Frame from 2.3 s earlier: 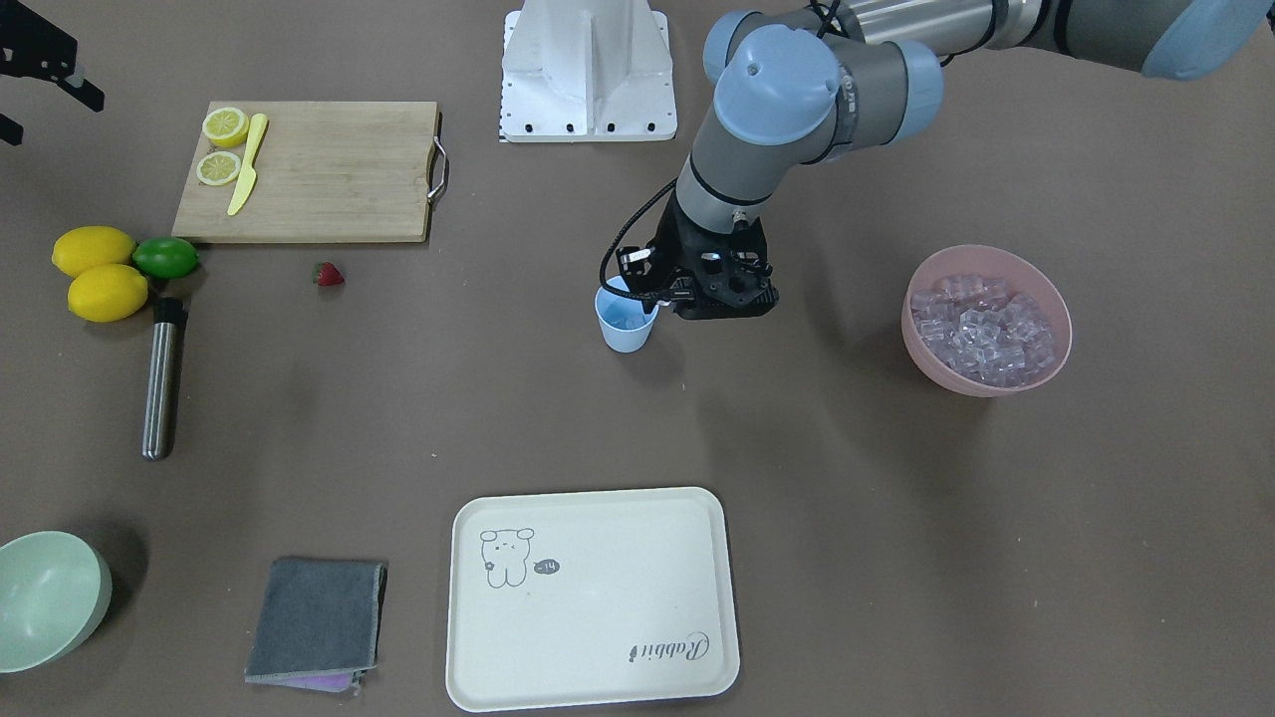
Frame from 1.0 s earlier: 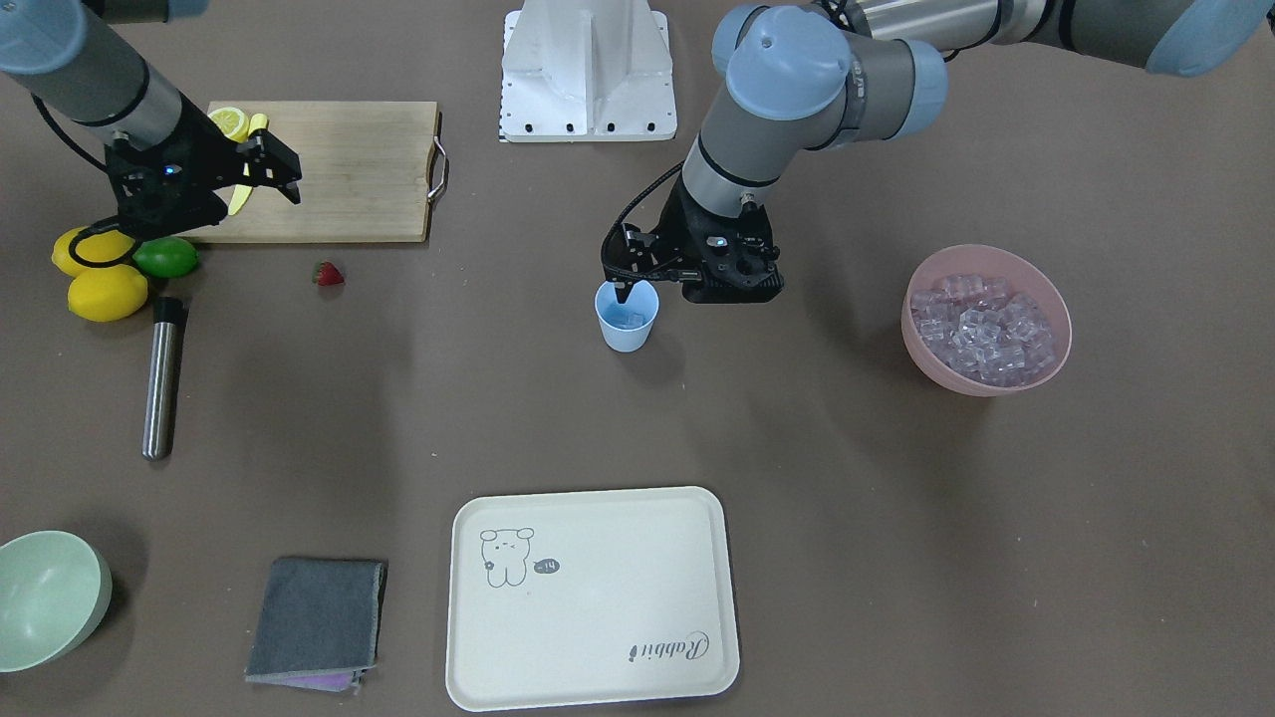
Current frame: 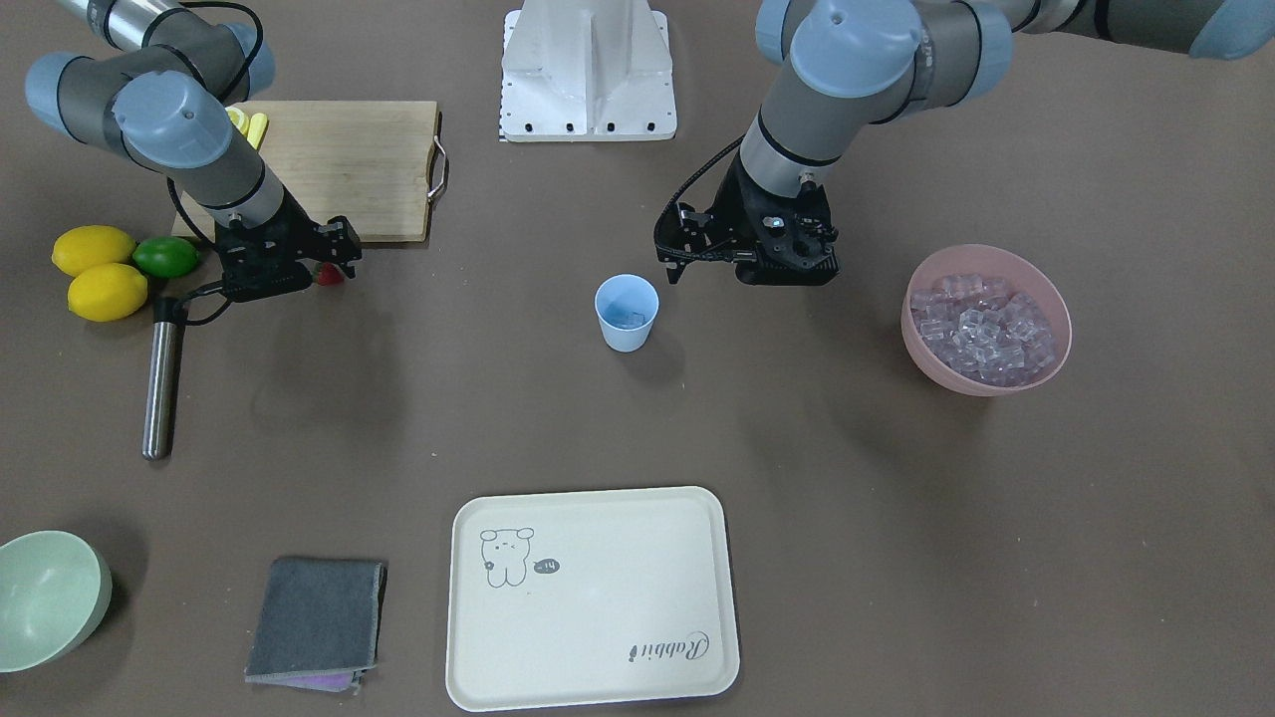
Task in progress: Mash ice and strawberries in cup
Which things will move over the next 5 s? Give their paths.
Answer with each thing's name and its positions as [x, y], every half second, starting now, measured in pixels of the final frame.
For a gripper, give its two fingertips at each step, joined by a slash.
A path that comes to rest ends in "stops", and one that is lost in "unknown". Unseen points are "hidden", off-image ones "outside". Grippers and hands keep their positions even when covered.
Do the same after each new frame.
red strawberry: [329, 275] [369, 270] [409, 264] [450, 259] [524, 278] [599, 298] [631, 308] stops
robot's left gripper: [750, 280]/[676, 279] [752, 281]/[678, 280] [807, 304]/[732, 299] [956, 323]/[879, 306] [1107, 324]/[1026, 301] [1146, 322]/[1064, 299] [1150, 322]/[1068, 300] [1181, 322]/[1097, 303] [1234, 310]/[1148, 294] [1262, 299]/[1175, 286] [1266, 291]/[1180, 281]
robot's right gripper: [356, 273]/[298, 285] [341, 278]/[315, 283] [363, 264]/[340, 270] [463, 264]/[437, 270] [587, 291]/[558, 293] [642, 312]/[615, 313] [648, 308]/[620, 309] [603, 286]/[530, 290] [437, 301]/[356, 309] [280, 334]/[195, 342] [216, 378]/[133, 386]

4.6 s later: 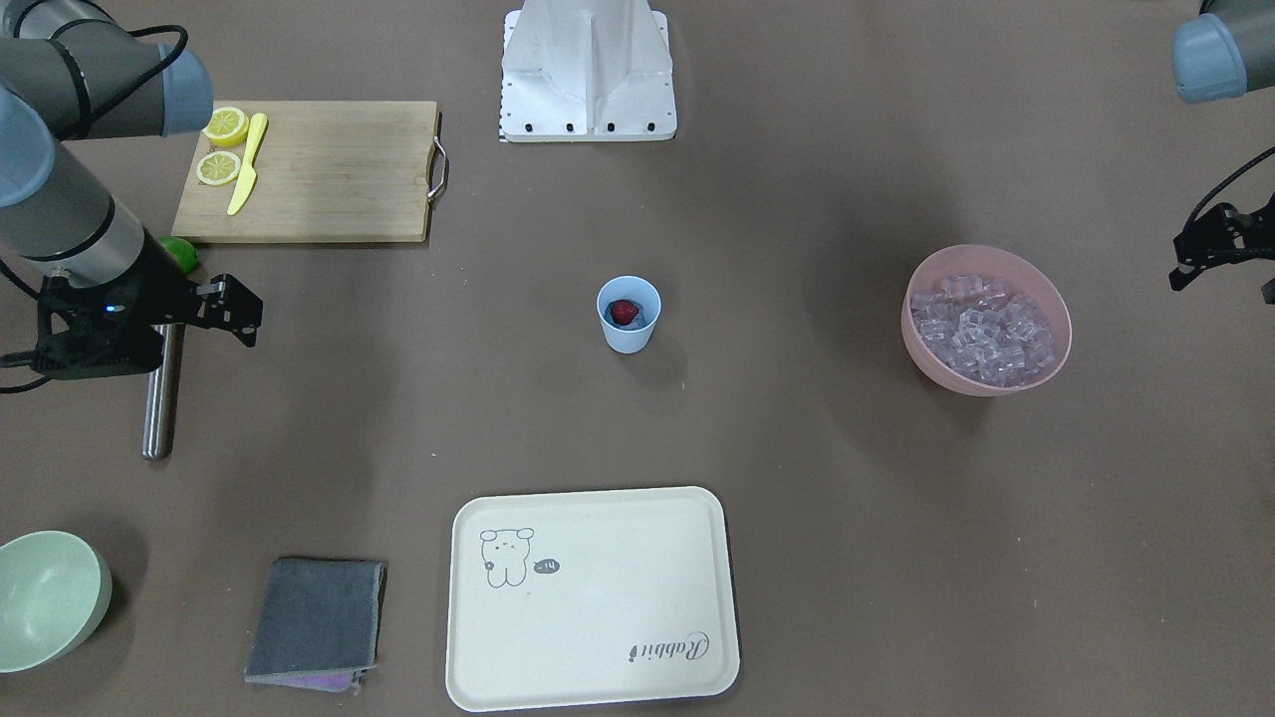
steel muddler with black tip: [161, 378] [161, 378] [161, 378] [161, 378] [160, 378] [172, 370] [313, 326] [484, 272] [600, 249] [614, 285] [625, 301]
robot's left gripper: [1264, 297]/[1177, 284] [1267, 289]/[1181, 279] [1269, 286]/[1182, 276] [1273, 283]/[1185, 273] outside/[1190, 272] outside/[1198, 271] outside/[1196, 271] outside/[1191, 276] stops
robot's right gripper: [250, 342]/[164, 349] [211, 395]/[131, 404] [191, 416]/[125, 423] [180, 422]/[130, 428] [174, 425]/[149, 427] [182, 425]/[158, 428] [261, 356]/[235, 364] [517, 276]/[490, 286] [634, 243]/[607, 254] [634, 286]/[608, 296] [639, 318]/[614, 328]

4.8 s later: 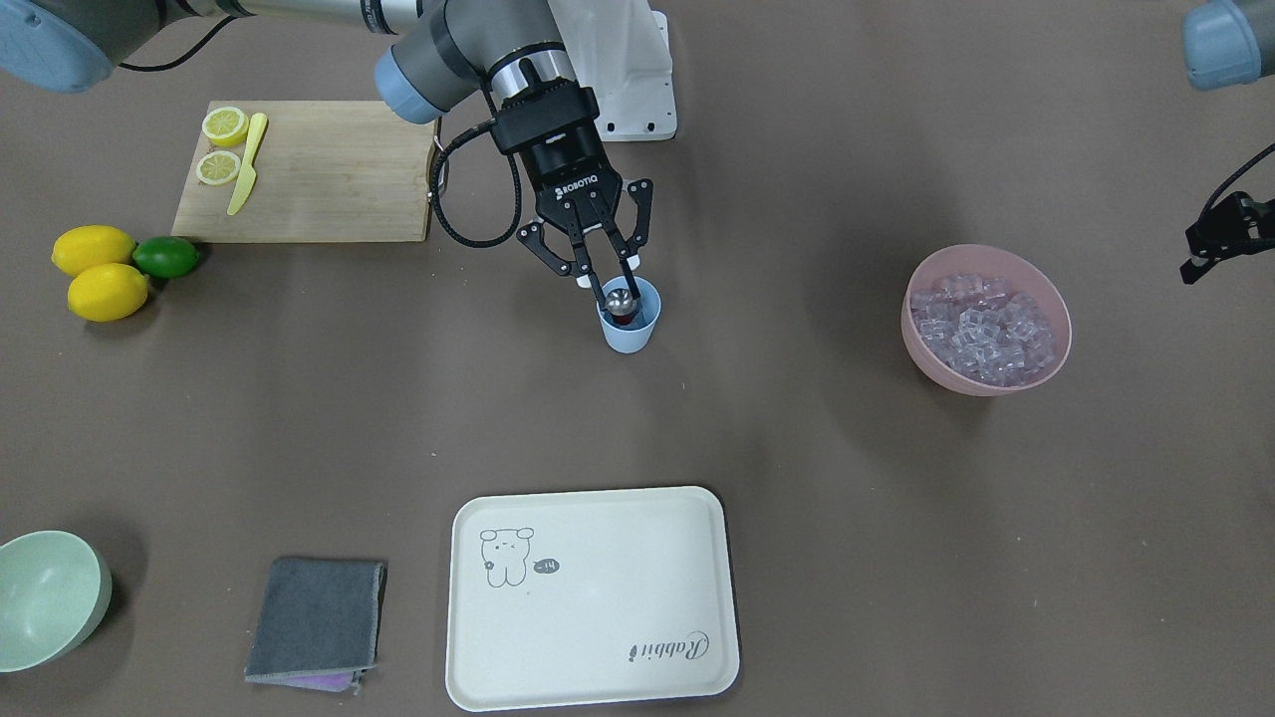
steel muddler with black tip: [622, 305] [630, 295] [639, 285] [642, 286] [639, 295] [636, 305] [543, 309] [427, 313] [312, 316] [242, 340] [193, 365]
robot's right gripper: [636, 308]/[610, 318] [640, 322]/[615, 332] [650, 304]/[624, 315] [658, 277]/[631, 290] [651, 304]/[626, 315] [651, 312]/[626, 322] [655, 307]/[630, 317] [602, 290]/[573, 303] [341, 350]/[313, 360] [203, 389]/[177, 392] [201, 416]/[177, 418]

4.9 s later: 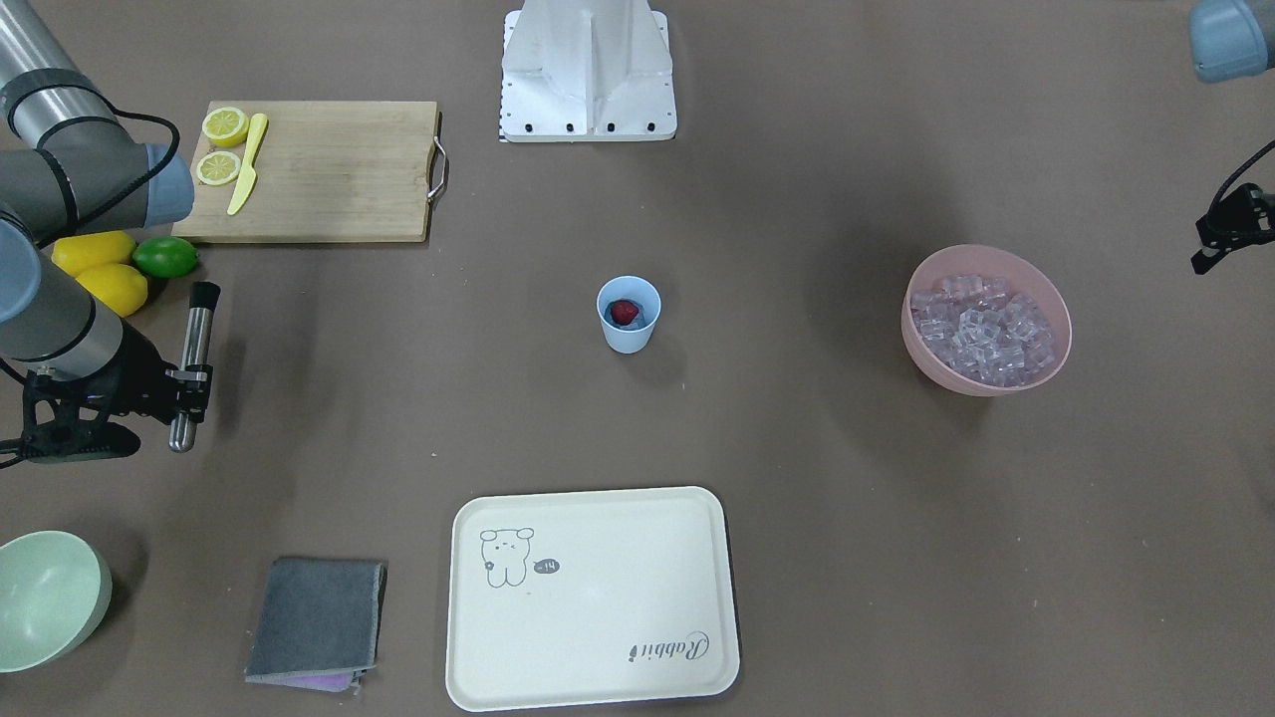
robot's left gripper: outside/[1200, 268] outside/[1201, 262] outside/[1199, 265] outside/[1201, 279] outside outside outside outside outside stops
robot's right gripper: [201, 416]/[177, 418] [189, 411]/[166, 414] [186, 417]/[157, 418] [159, 422]/[83, 424] outside outside outside outside outside outside outside

